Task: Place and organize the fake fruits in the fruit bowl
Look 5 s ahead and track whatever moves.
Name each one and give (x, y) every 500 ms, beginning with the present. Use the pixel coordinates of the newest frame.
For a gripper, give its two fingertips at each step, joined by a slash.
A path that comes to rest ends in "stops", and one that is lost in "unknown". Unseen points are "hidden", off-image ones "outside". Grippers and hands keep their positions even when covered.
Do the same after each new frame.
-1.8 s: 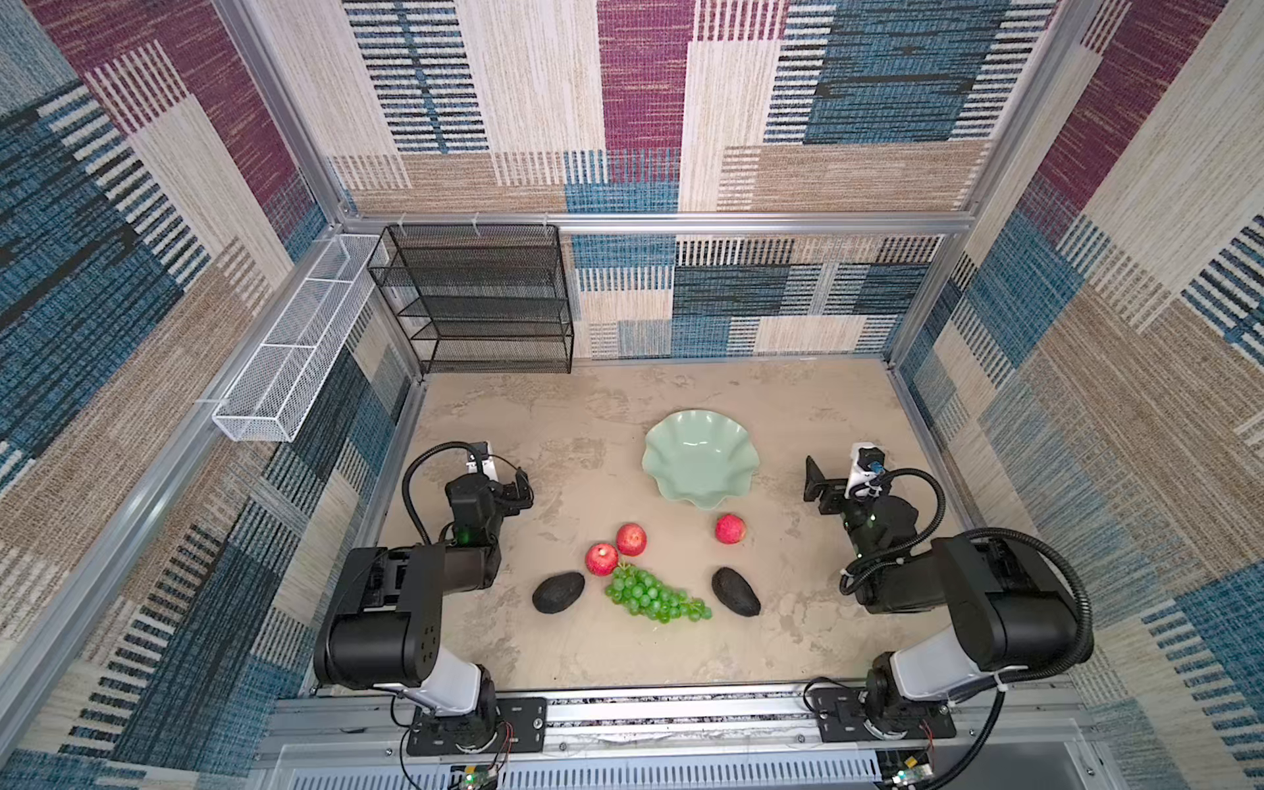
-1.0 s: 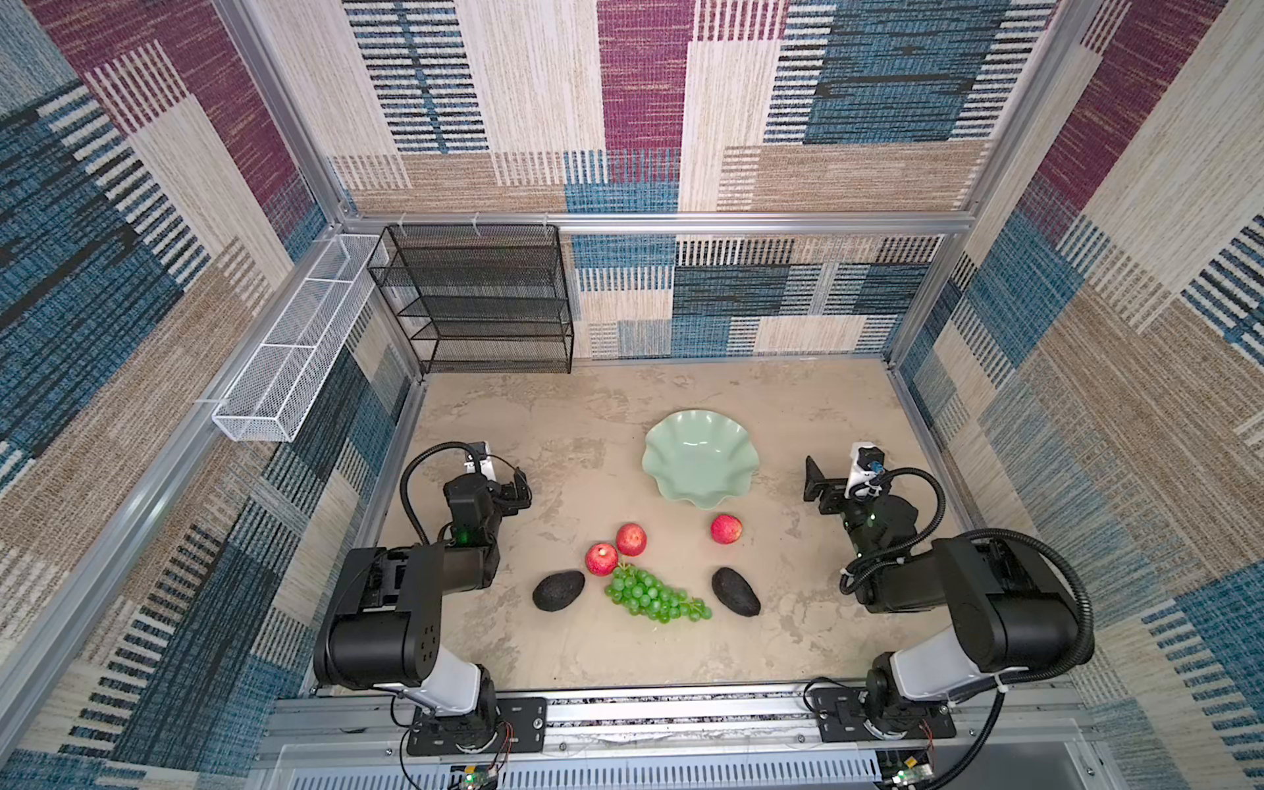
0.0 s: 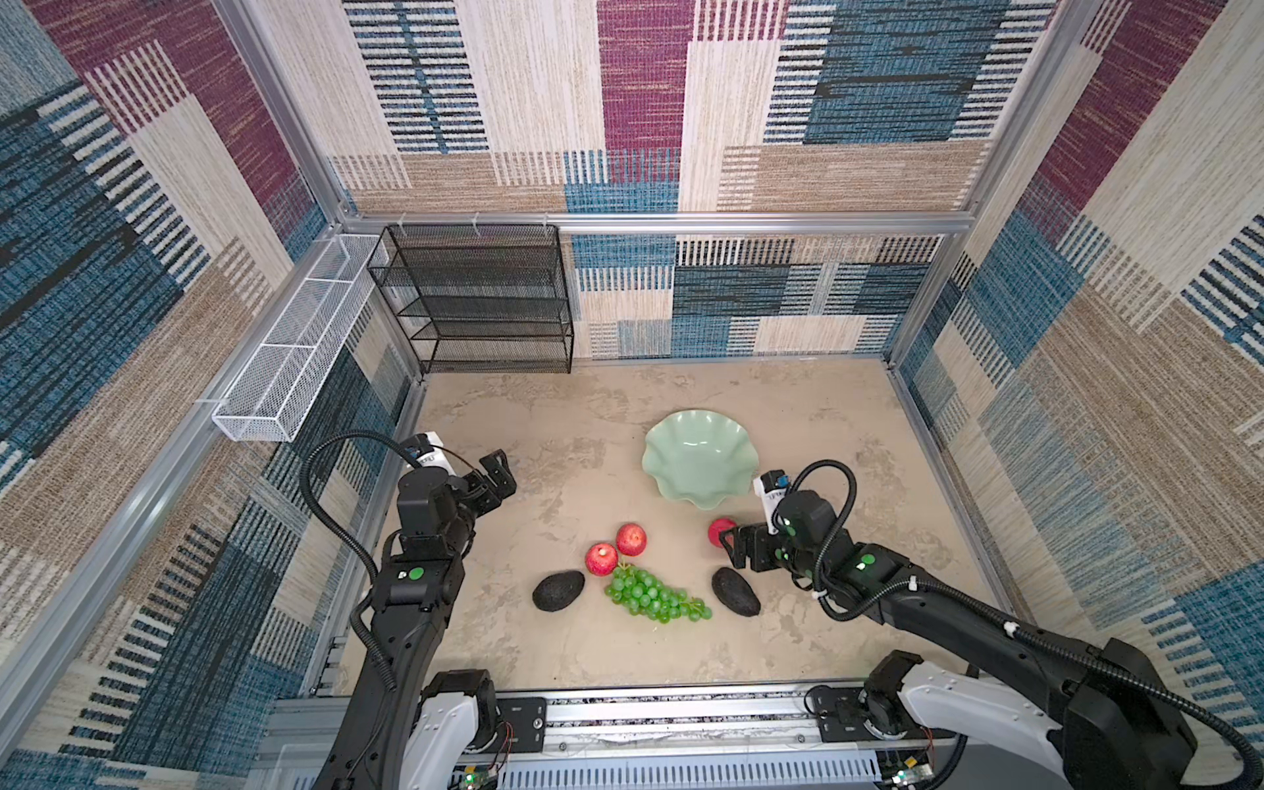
dark avocado: (735, 591) (735, 574) (729, 538) (700, 447) (695, 454) stops
red apple: (600, 559) (600, 559) (600, 559) (600, 559) (600, 559) (600, 559) (600, 559) (600, 559) (608, 550) (645, 495) (672, 466)
robot's left gripper: (455, 479)/(502, 453) (460, 482)/(505, 457) (462, 494)/(506, 467) (485, 521)/(522, 496) (500, 533)/(534, 510) (546, 529)/(582, 515) (579, 541)/(616, 536) (586, 552)/(617, 550) (587, 552)/(612, 550) (620, 472)/(645, 471) (668, 456)/(691, 456)
robot's right gripper: (720, 537)/(760, 531) (717, 586)/(743, 581) (715, 511)/(739, 510) (687, 438)/(709, 435) (674, 452)/(699, 448) (689, 429)/(733, 423) (721, 448)/(768, 444) (726, 448)/(774, 445) (726, 448)/(774, 445) (734, 459)/(782, 456) (739, 499)/(784, 499)

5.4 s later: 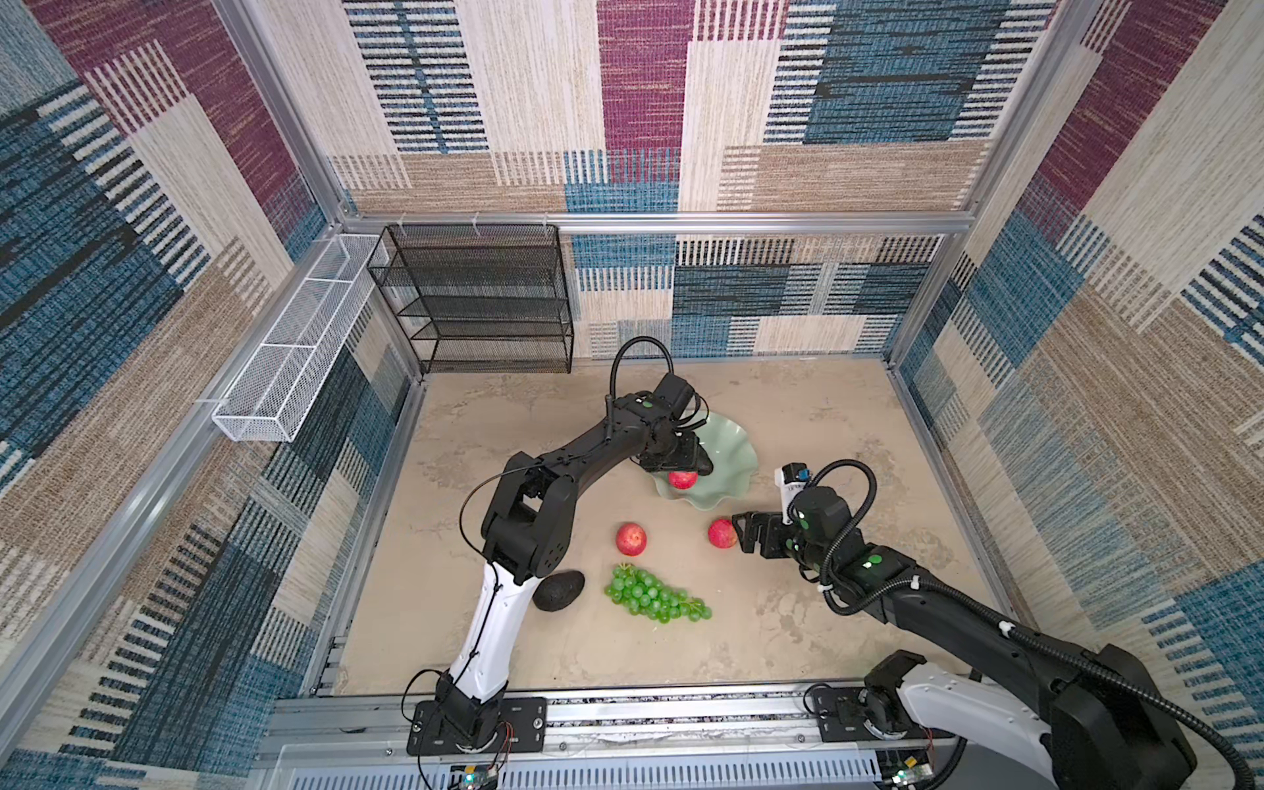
red apple: (723, 533) (724, 533) (735, 512) (738, 480) (715, 480) stops
red apple: (630, 539) (630, 539) (630, 539) (630, 539) (630, 539) (630, 539) (631, 539) (642, 509) (658, 464) hidden (666, 454)
robot's left gripper: (672, 466)/(699, 466) (650, 430)/(683, 429) (544, 492)/(588, 486) (557, 496)/(599, 489) (569, 513)/(609, 506) (597, 526)/(635, 522) (618, 536)/(646, 534) (621, 519)/(645, 518) (660, 446)/(683, 448) (653, 450)/(680, 451) (638, 421)/(671, 421)
robot's right gripper: (733, 520)/(776, 519) (704, 530)/(743, 526) (727, 528)/(750, 527) (712, 462)/(735, 459) (698, 476)/(725, 470) (706, 442)/(753, 435) (730, 459)/(778, 454) (730, 458)/(779, 453) (740, 458)/(789, 454) (742, 465)/(791, 461) (721, 476)/(766, 463)

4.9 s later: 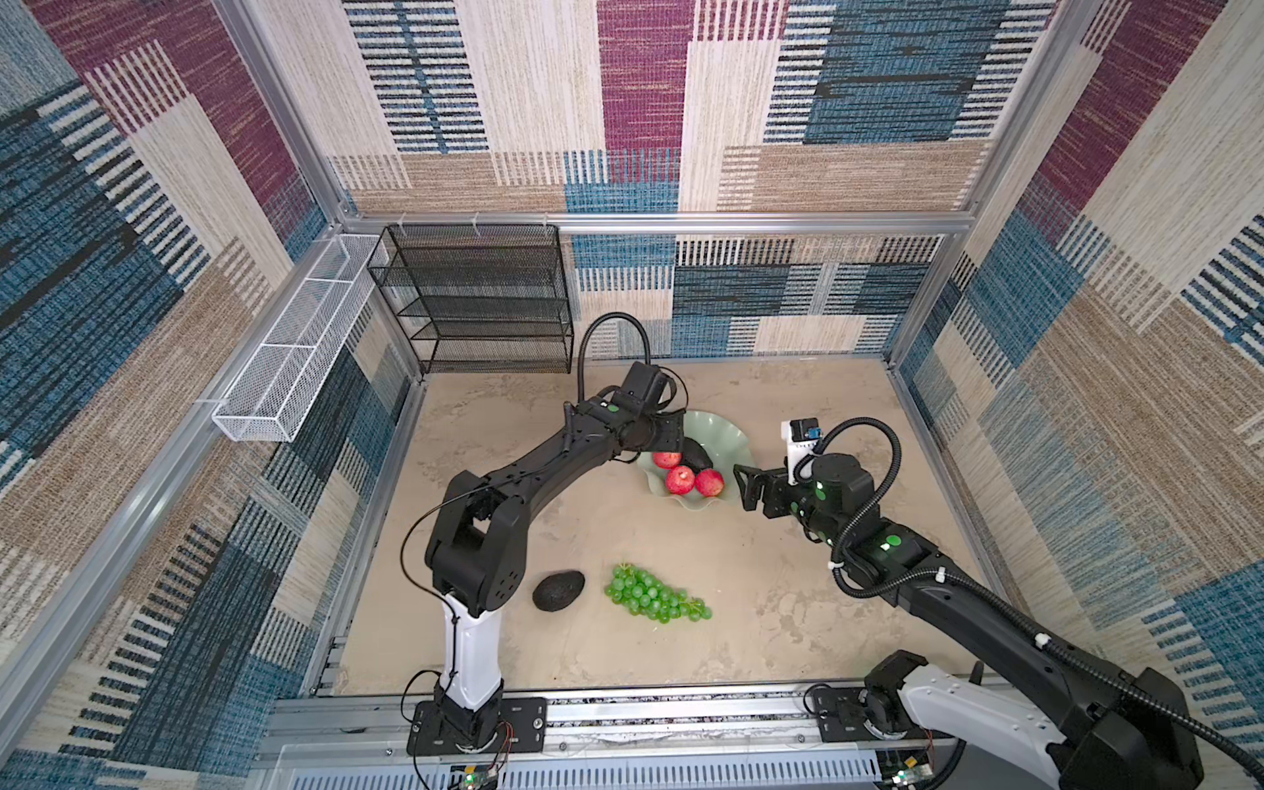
dark avocado: (559, 591) (559, 591) (558, 591) (570, 575) (618, 510) (714, 454) stops
bunch of green grapes: (654, 594) (654, 594) (654, 594) (654, 594) (654, 594) (654, 594) (654, 594) (654, 594) (652, 595) (648, 581) (660, 507)
robot's left gripper: (650, 434)/(682, 435) (506, 462)/(544, 446) (471, 504)/(503, 478) (472, 507)/(503, 480) (473, 500)/(504, 475) (524, 488)/(554, 473) (544, 489)/(576, 480) (538, 483)/(571, 476) stops
robot's right gripper: (734, 469)/(782, 461) (616, 567)/(637, 519) (562, 613)/(568, 559) (550, 611)/(555, 574) (592, 537)/(606, 512) (703, 452)/(726, 447) (704, 449)/(735, 444) (686, 490)/(721, 470) (635, 618)/(652, 571) (634, 609)/(645, 588) (649, 531)/(660, 518)

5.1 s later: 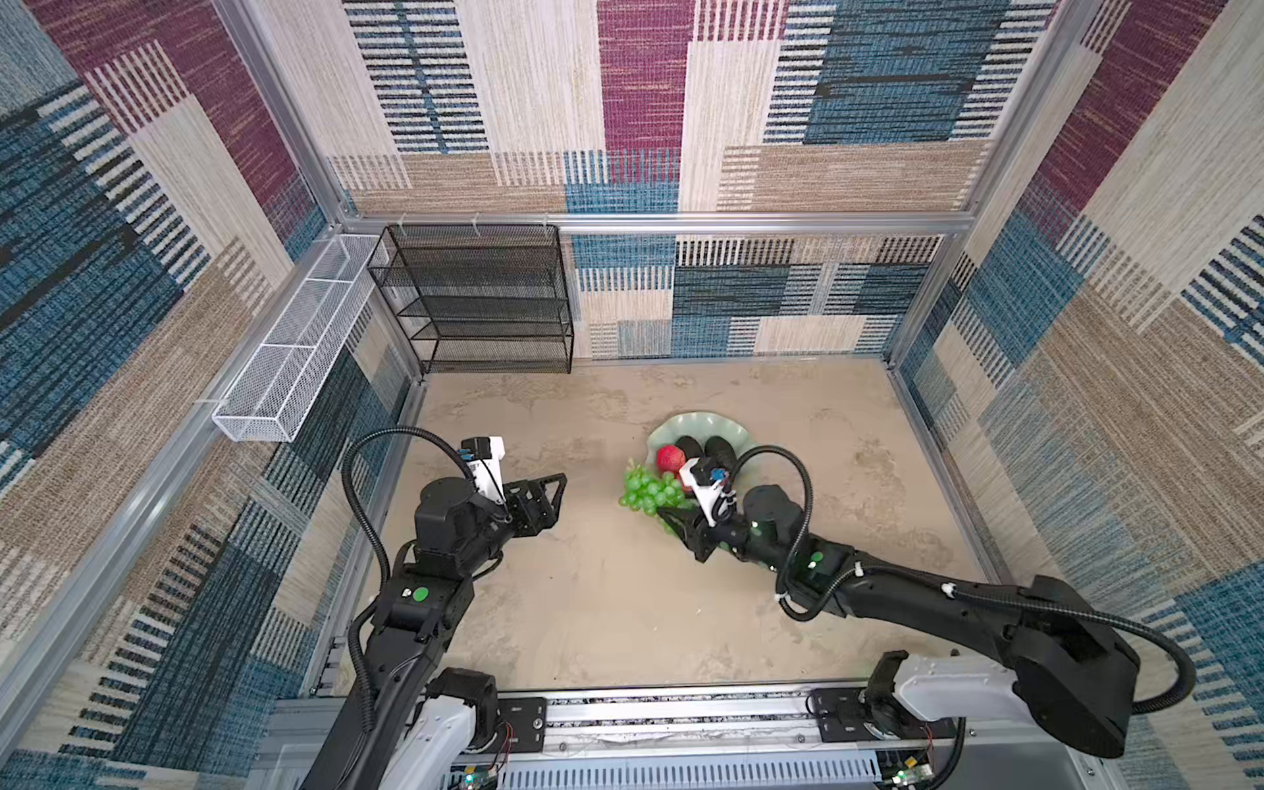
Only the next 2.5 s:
bunch of green grapes: (662, 498) (699, 449) stops
robot's left gripper: (529, 483)/(564, 478) (526, 482)/(563, 476) (524, 485)/(561, 479) (475, 503)/(524, 494) (464, 500)/(510, 492) (464, 480)/(513, 472)
robot's right gripper: (658, 510)/(670, 497) (696, 452)/(710, 444) (687, 452)/(727, 436) (785, 447)/(837, 447) (830, 469)/(885, 479) (820, 459)/(873, 464)

